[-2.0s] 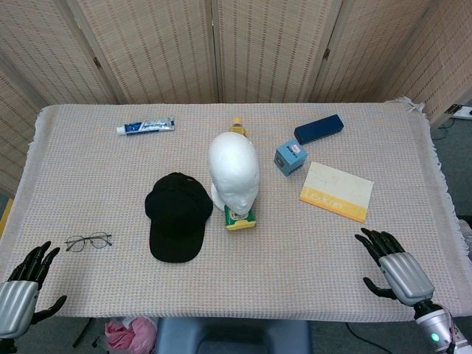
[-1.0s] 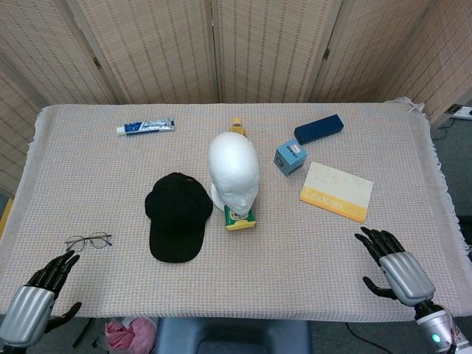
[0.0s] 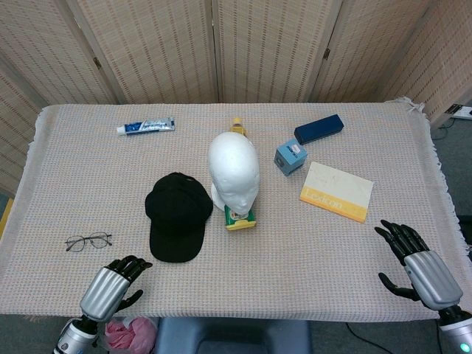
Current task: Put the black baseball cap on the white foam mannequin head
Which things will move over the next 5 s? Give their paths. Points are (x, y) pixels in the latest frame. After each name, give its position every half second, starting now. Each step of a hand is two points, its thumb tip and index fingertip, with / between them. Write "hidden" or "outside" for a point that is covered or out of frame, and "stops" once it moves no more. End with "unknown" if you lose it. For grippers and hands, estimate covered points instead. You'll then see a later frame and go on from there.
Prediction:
left robot hand: (142, 291)/(152, 265) (156, 288)/(168, 260) (168, 281)/(180, 254) (172, 276)/(185, 249) (174, 270)/(186, 245) (175, 267)/(186, 243) (177, 265)/(187, 242) (178, 263)/(187, 240) (178, 260)/(187, 239) (178, 257)/(185, 237) (178, 255)/(182, 239)
right robot hand: (380, 274)/(375, 228) (383, 276)/(379, 230) (386, 275)/(383, 228) (385, 274)/(382, 228) (386, 273)/(383, 226) (388, 272)/(386, 225) (390, 272)/(389, 226) (391, 273)/(389, 226) (390, 274)/(388, 226) stops

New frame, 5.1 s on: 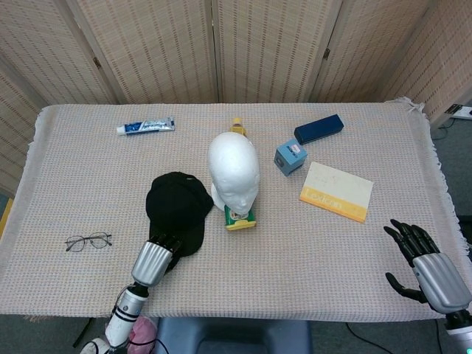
black baseball cap: (178, 213) (171, 205) (165, 201) (156, 201) (144, 189) (129, 169) (141, 146) (169, 123) (198, 99) (237, 101) (242, 113)
left robot hand: (178, 254)/(181, 240) (167, 246)/(169, 234) (152, 238)/(153, 230) (135, 230)/(135, 223) (117, 213)/(114, 207) (97, 190)/(93, 184) (109, 162)/(105, 156) (139, 131)/(138, 123) (176, 103)/(179, 94) (209, 90)/(215, 80) (222, 105)/(228, 97)
right robot hand: (386, 274)/(384, 227) (385, 274)/(381, 227) (383, 275)/(380, 228) (385, 276)/(382, 230) (385, 274)/(383, 228) (386, 269)/(383, 224) (391, 263)/(391, 216) (396, 254)/(399, 208) (399, 245)/(405, 201) (400, 242)/(405, 198) (401, 241)/(406, 198)

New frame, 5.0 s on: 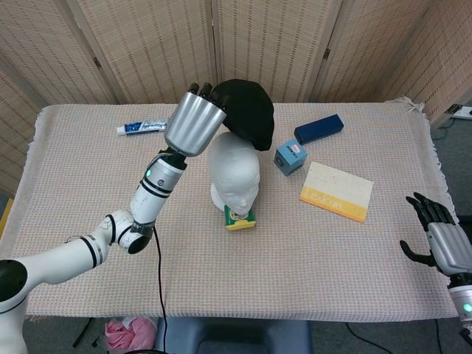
black baseball cap: (242, 113) (239, 133) (231, 145) (233, 162) (233, 169) (234, 171) (233, 172) (232, 177) stops
left robot hand: (222, 105)/(228, 97) (223, 133)/(228, 125) (221, 158)/(225, 150) (230, 188)/(236, 181) (229, 198)/(234, 191) (224, 201)/(229, 193) (217, 208)/(222, 198) (213, 213)/(219, 202) (200, 214)/(207, 195) (166, 217)/(174, 181) (122, 227)/(120, 177)
right robot hand: (401, 241)/(406, 198) (396, 247)/(399, 202) (396, 251)/(398, 205) (398, 254)/(400, 207) (398, 254)/(400, 209) (398, 255)/(401, 208) (398, 255)/(400, 209) (397, 255)/(400, 209) (397, 255)/(400, 210) (394, 256)/(395, 212) (384, 256)/(382, 213)

